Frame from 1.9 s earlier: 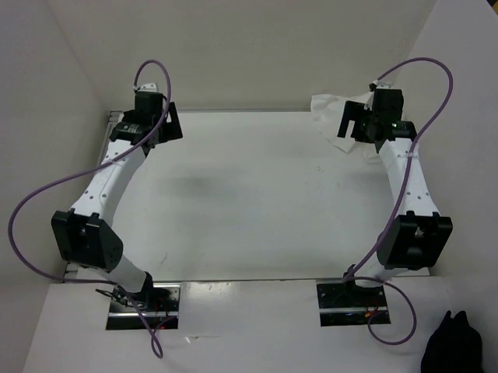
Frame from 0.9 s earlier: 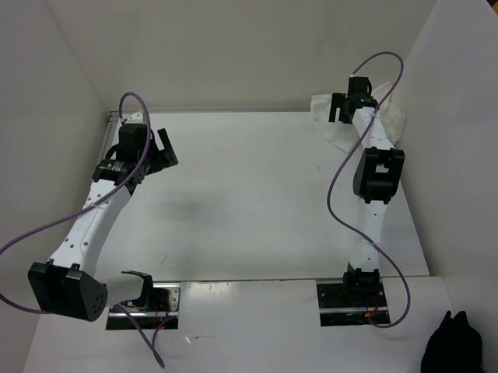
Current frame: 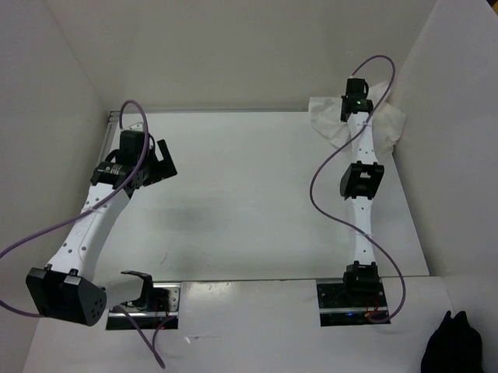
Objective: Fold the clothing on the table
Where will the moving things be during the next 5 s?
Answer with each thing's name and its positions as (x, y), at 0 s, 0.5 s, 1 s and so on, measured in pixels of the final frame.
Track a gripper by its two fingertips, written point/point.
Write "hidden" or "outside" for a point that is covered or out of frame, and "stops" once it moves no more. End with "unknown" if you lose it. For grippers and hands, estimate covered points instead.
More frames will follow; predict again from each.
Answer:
white skirt: (359, 123) (263, 154) (212, 167) (210, 167) (210, 167) (210, 167) (210, 167) (210, 167) (210, 167) (211, 167) (215, 164)
robot's left gripper: (147, 179)/(173, 170) (150, 160)/(176, 152) (172, 156)/(196, 152) (218, 133)/(240, 131) (201, 145)/(223, 155) (204, 140)/(211, 145) (197, 136)/(215, 151) (207, 128)/(224, 142) (214, 140)/(228, 153) (215, 148)/(227, 156) (218, 153)/(218, 153)
robot's right gripper: (349, 120)/(349, 120) (248, 178)/(258, 164) (293, 136)/(314, 129) (294, 145)/(313, 144) (298, 156)/(315, 157) (304, 159)/(321, 160) (305, 161)/(323, 161) (307, 161)/(325, 162) (310, 162)/(328, 163) (313, 161)/(331, 163) (314, 161)/(333, 163)

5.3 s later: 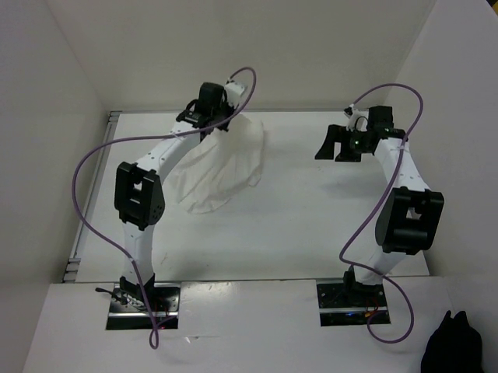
white skirt: (218, 162) (254, 154) (268, 162) (265, 174) (265, 174) (265, 174) (265, 174) (265, 174) (264, 165) (262, 170) (260, 179)
robot's left gripper: (229, 119)/(229, 119) (244, 77)/(244, 77) (205, 168)/(227, 182) (220, 201)/(232, 206) (213, 208)/(231, 206) (221, 207)/(236, 200) (222, 223)/(236, 214) (233, 215)/(235, 213) (229, 196)/(229, 196) (210, 92)/(210, 92) (204, 219)/(217, 218)
robot's right gripper: (317, 157)/(335, 159) (325, 136)/(344, 136) (330, 164)/(347, 161) (321, 195)/(337, 196) (309, 204)/(325, 207) (299, 204)/(312, 208) (299, 204)/(310, 207) (306, 205)/(306, 205) (306, 192)/(306, 192) (306, 111)/(306, 111) (308, 208)/(315, 206)

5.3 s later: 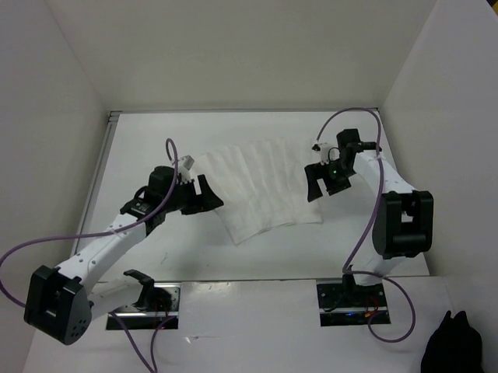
white skirt: (259, 184) (259, 184) (259, 184) (258, 179) (258, 179) (258, 179) (258, 175) (258, 171) stops
robot's left gripper: (206, 206)/(223, 203) (228, 233)/(241, 227) (238, 235)/(251, 229) (227, 225)/(227, 225) (207, 209)/(215, 204) (221, 217)/(228, 212) (230, 229)/(236, 224) (227, 219)/(227, 218) (214, 211)/(229, 200) (211, 221)/(224, 212) (213, 216)/(224, 209)
robot's right gripper: (309, 200)/(328, 194) (312, 210)/(331, 206) (315, 217)/(327, 215) (316, 217)/(317, 217) (304, 196)/(321, 194) (312, 204)/(324, 202) (313, 205)/(323, 203) (314, 204)/(315, 204) (300, 200)/(313, 199) (298, 211)/(311, 212) (299, 213)/(306, 214)

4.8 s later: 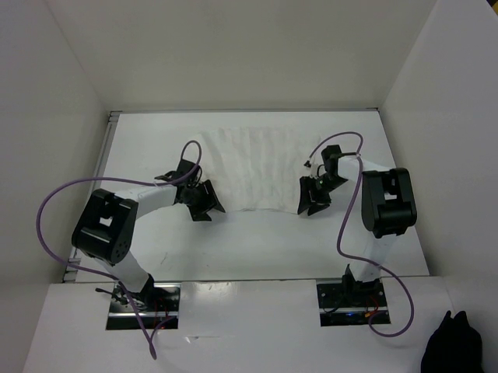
white skirt: (258, 168) (258, 168) (257, 168) (254, 170) (252, 171) (249, 172) (247, 162) stops
robot's left gripper: (211, 219)/(224, 211) (216, 213)/(224, 207) (224, 210)/(224, 210) (218, 209)/(218, 209) (218, 210)/(218, 210) (211, 180)/(211, 180) (189, 143)/(198, 130) (195, 151)/(204, 145) (188, 163)/(199, 157) (188, 160)/(200, 154) (188, 156)/(200, 149)
robot's right gripper: (298, 213)/(308, 214) (300, 213)/(305, 213) (302, 212)/(302, 212) (306, 194)/(306, 194) (312, 197)/(312, 197) (297, 174)/(297, 174) (285, 125)/(298, 124) (288, 121)/(301, 115) (268, 133)/(278, 127) (265, 141)/(272, 138) (265, 140)/(265, 140)

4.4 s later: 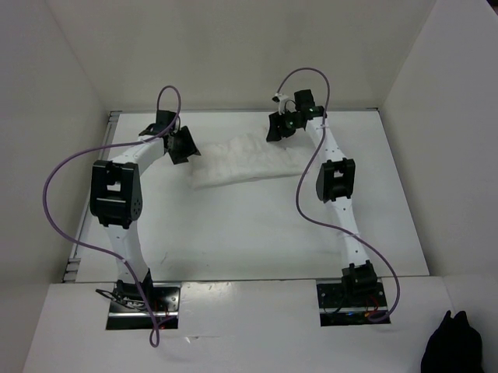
white skirt: (246, 159) (246, 159) (246, 159) (246, 159) (246, 159) (247, 159) (255, 150) (260, 161) (262, 178) (264, 193) (265, 192)
robot's left gripper: (189, 160)/(200, 154) (188, 157)/(200, 150) (194, 154)/(202, 150) (188, 154)/(197, 151) (191, 155)/(199, 153) (197, 154)/(197, 154) (207, 138)/(207, 138) (212, 145)/(212, 145) (216, 167)/(216, 167) (219, 184)/(219, 184) (221, 172)/(221, 172)
robot's right gripper: (266, 141)/(274, 137) (265, 141)/(265, 141) (264, 138)/(264, 138) (264, 139)/(264, 139) (264, 139)/(264, 139) (264, 138)/(264, 138) (284, 123)/(284, 123) (292, 144)/(292, 144) (304, 189)/(304, 189) (312, 179)/(312, 179) (310, 175)/(310, 175)

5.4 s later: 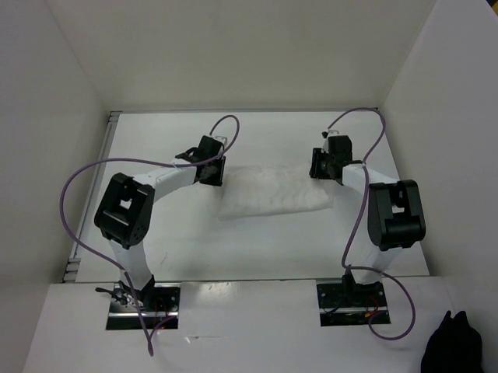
white skirt: (268, 190) (268, 190) (268, 190) (268, 190) (268, 190) (268, 190) (270, 191) (271, 191) (271, 191) (270, 185) (268, 176)
robot's left gripper: (213, 181)/(220, 182) (225, 160)/(231, 160) (242, 186)/(251, 187) (226, 175)/(239, 176) (223, 180)/(232, 180) (227, 181)/(235, 181) (232, 182)/(232, 182) (231, 182)/(231, 182) (231, 180)/(231, 180) (230, 166)/(230, 166) (227, 156)/(227, 156)
robot's right gripper: (311, 172)/(320, 173) (312, 157)/(315, 157) (297, 176)/(301, 176) (298, 172)/(306, 170) (305, 169)/(313, 167) (308, 170)/(316, 169) (307, 171)/(315, 169) (311, 170)/(318, 169) (310, 175)/(310, 175) (310, 163)/(310, 163) (308, 156)/(308, 156)

